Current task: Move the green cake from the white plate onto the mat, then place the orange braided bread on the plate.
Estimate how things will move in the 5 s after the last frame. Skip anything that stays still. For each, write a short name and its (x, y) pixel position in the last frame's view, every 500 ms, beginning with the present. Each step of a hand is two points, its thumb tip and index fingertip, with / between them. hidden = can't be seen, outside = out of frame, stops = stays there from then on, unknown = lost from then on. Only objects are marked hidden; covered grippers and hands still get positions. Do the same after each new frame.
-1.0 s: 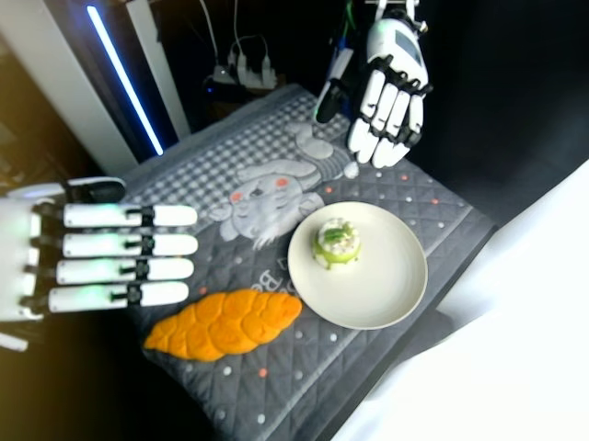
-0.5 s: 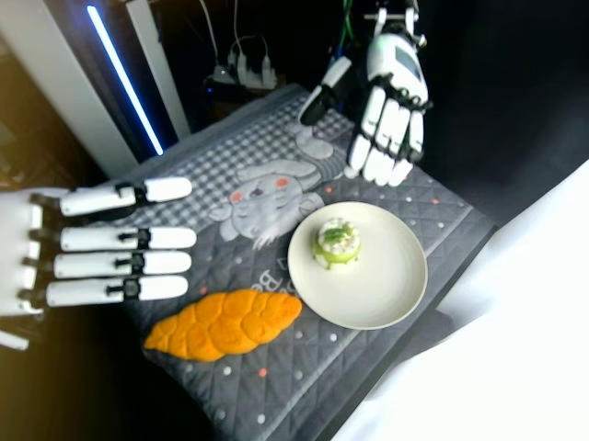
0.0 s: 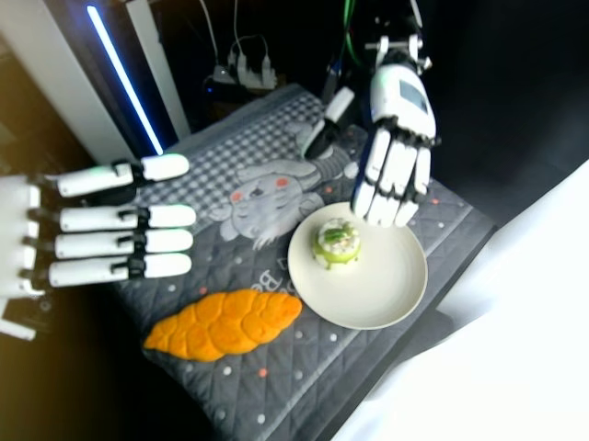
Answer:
green cake: (336, 243) (336, 243) (334, 231) (332, 219) (315, 187) (278, 150) (255, 156) (248, 162) stops
left hand: (135, 192)/(188, 164) (138, 195)/(184, 158) (137, 191)/(184, 156) (137, 186)/(184, 153) (137, 184)/(184, 153) (136, 184)/(184, 154) (132, 183)/(182, 154) (147, 187)/(206, 170) (193, 203)/(274, 210) (213, 224)/(312, 262) (208, 249)/(301, 306)
right hand: (307, 156)/(358, 215) (310, 195)/(358, 263) (311, 193)/(351, 252) (311, 191)/(343, 242) (298, 164)/(319, 209) (268, 127)/(277, 170) (251, 131)/(253, 172) (241, 126)/(238, 170) (225, 109)/(217, 155) (227, 108)/(214, 146) (222, 108)/(208, 145)

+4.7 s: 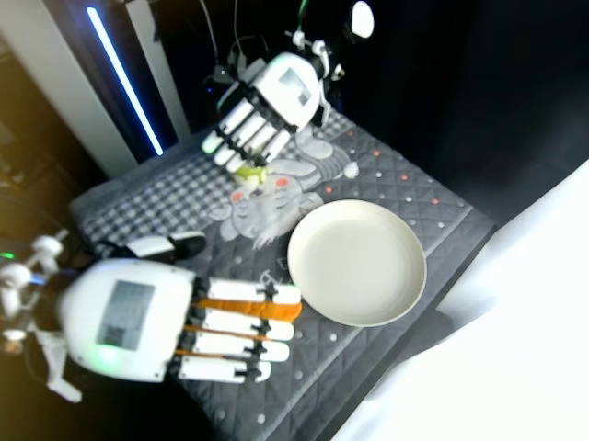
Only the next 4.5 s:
orange braided bread: (223, 324) (223, 324) (223, 324) (224, 323) (222, 314) (209, 277) (228, 240) (298, 227) (339, 247) (342, 261)
left hand: (204, 242)/(300, 295) (210, 254)/(301, 313) (213, 269)/(297, 333) (205, 289)/(278, 351) (202, 299)/(265, 338) (186, 270)/(253, 301) (207, 237)/(277, 261) (282, 218)/(350, 246) (335, 227)/(400, 255) (341, 243)/(407, 274)
right hand: (220, 110)/(205, 149) (224, 107)/(210, 143) (228, 104)/(217, 135) (238, 101)/(228, 121) (246, 83)/(237, 107) (246, 92)/(246, 119) (257, 95)/(268, 134) (271, 105)/(279, 141) (269, 101)/(287, 138) (277, 96)/(310, 123)

